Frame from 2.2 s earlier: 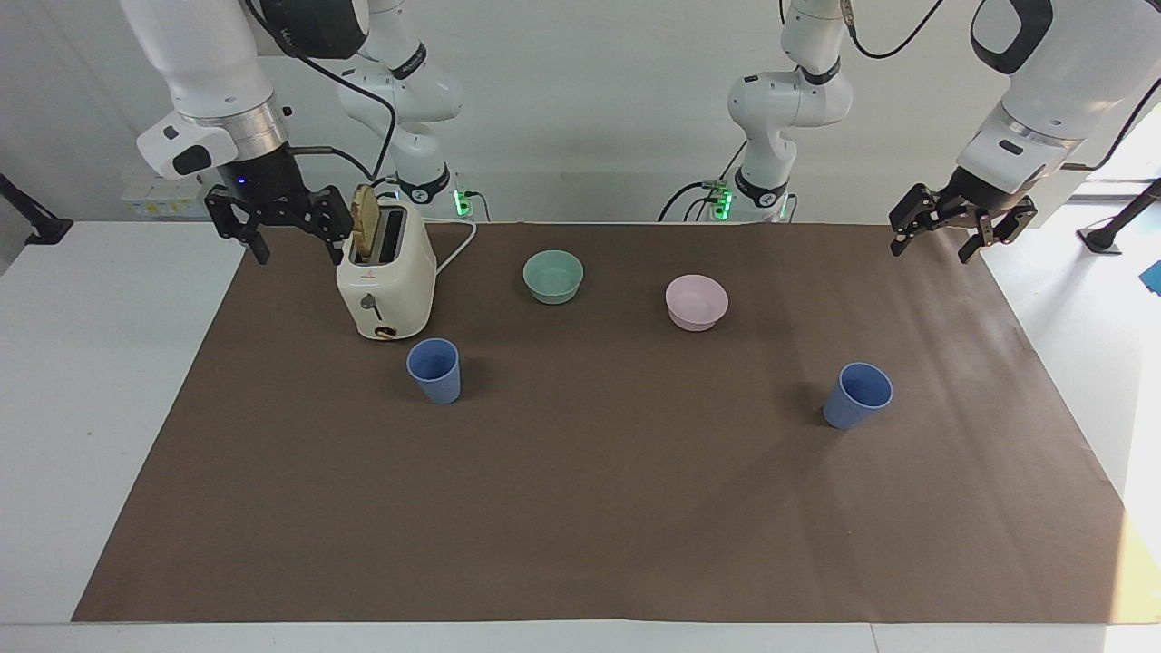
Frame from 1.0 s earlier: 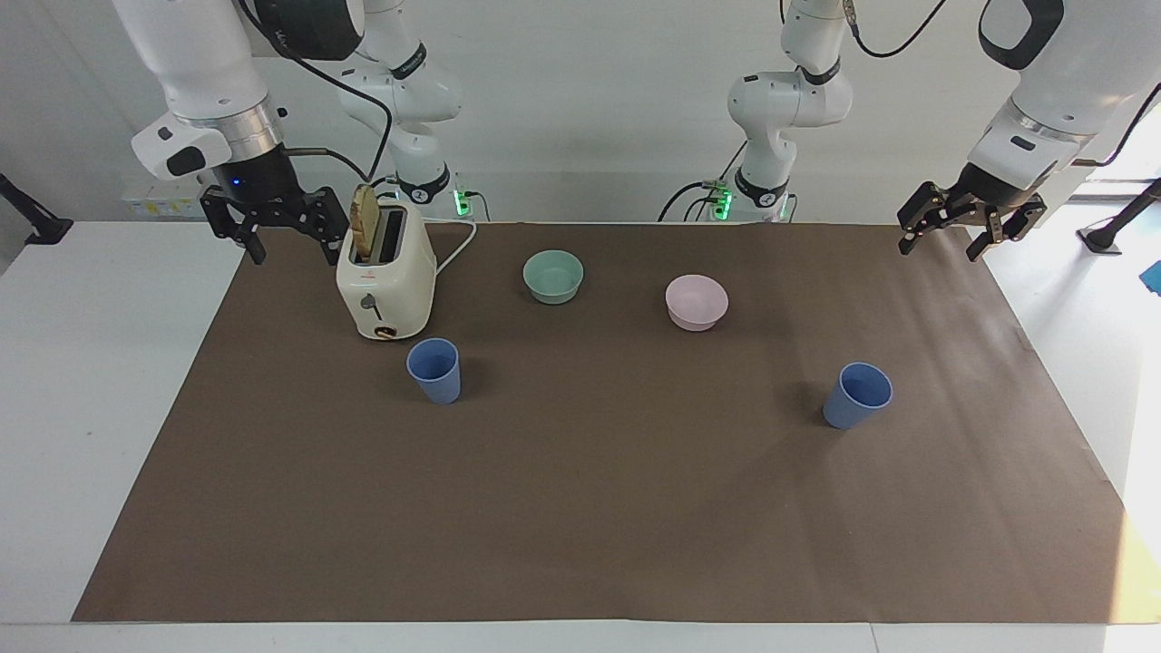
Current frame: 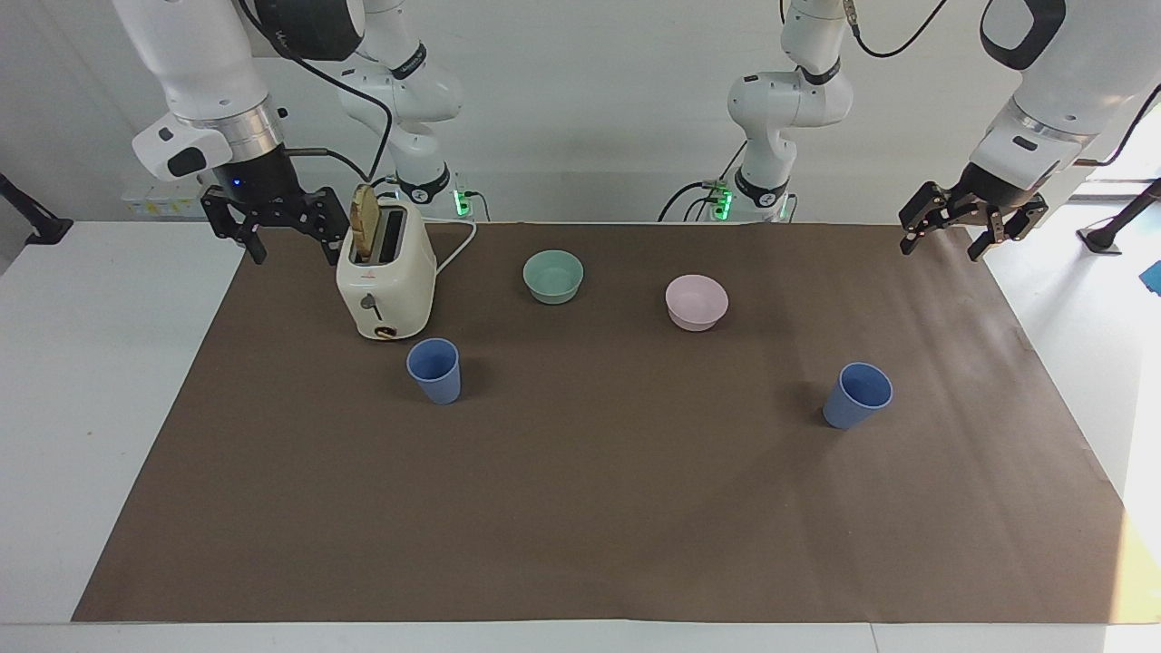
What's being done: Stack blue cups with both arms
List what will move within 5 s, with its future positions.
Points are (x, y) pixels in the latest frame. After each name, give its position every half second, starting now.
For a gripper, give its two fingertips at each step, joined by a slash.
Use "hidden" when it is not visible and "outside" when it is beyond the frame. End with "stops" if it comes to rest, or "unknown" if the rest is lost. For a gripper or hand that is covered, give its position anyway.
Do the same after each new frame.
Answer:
blue cup: (856, 395) (856, 395) (856, 395) (856, 395) (856, 395) (856, 395) (856, 395) (856, 395) (850, 397) (802, 398) (700, 386)
robot's left gripper: (909, 249)/(973, 254) (910, 249)/(973, 254) (909, 249)/(972, 254) (905, 255)/(968, 260) (892, 286)/(953, 292) (889, 336)/(948, 341) (873, 374)/(928, 379) (860, 391)/(908, 394) (874, 397)/(879, 398) (814, 402)/(816, 402) (684, 382)/(685, 382)

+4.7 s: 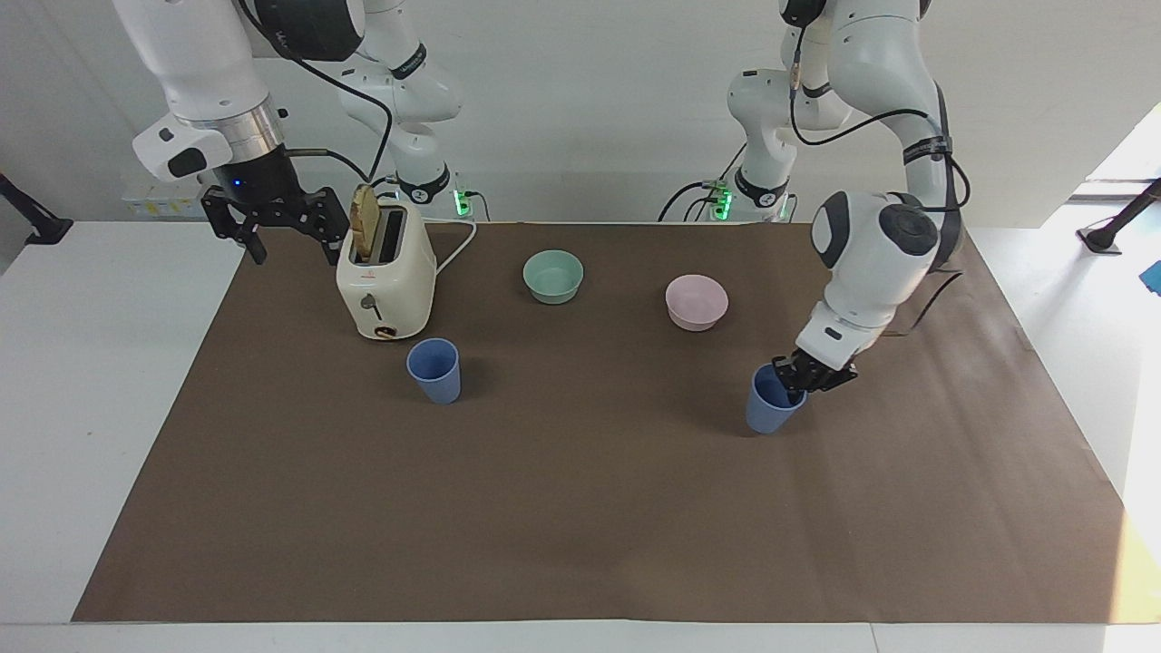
blue cup: (775, 397) (665, 381) (628, 370) stops
blue cup: (434, 370) (434, 370) (434, 370) (434, 370) (434, 370) (434, 370) (434, 370) (434, 370) (434, 370) (440, 375) (532, 363)
robot's left gripper: (771, 396)/(773, 396) (661, 375)/(663, 375) (637, 368)/(661, 368) (675, 358)/(727, 359) (802, 305)/(861, 311) (885, 267)/(947, 273) (900, 264)/(962, 270) stops
robot's right gripper: (264, 260)/(332, 261) (264, 260)/(332, 261) (263, 260)/(331, 261) (284, 297)/(349, 297) (337, 340)/(394, 339) (360, 346)/(414, 344) (372, 353)/(426, 349) (380, 368)/(430, 365) (407, 370)/(416, 369) (414, 373)/(417, 372) (499, 357)/(502, 357)

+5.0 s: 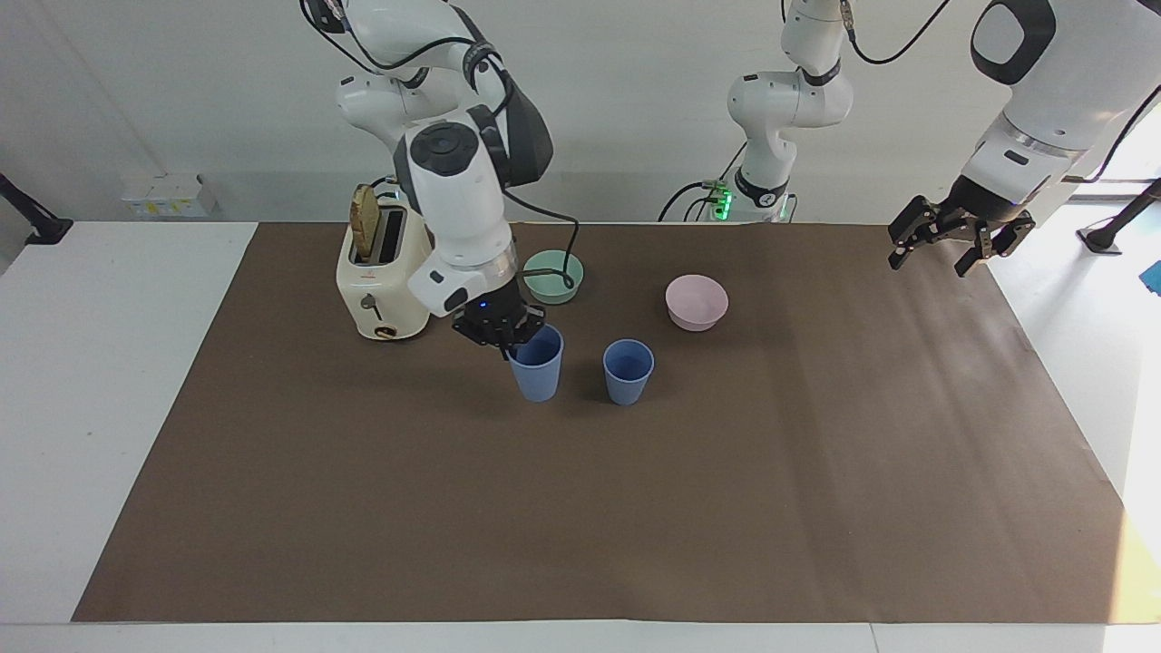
blue cup: (535, 363) (626, 334) (640, 337) (637, 338) (630, 341) (628, 352) (631, 366) stops
robot's right gripper: (503, 357)/(506, 356) (596, 326)/(599, 326) (613, 330)/(616, 330) (610, 328)/(613, 328) (604, 332)/(606, 332) (603, 348)/(606, 348) (583, 345)/(628, 347) (526, 316)/(583, 323) (432, 269)/(495, 274) (306, 232)/(375, 231) (292, 249)/(357, 249)

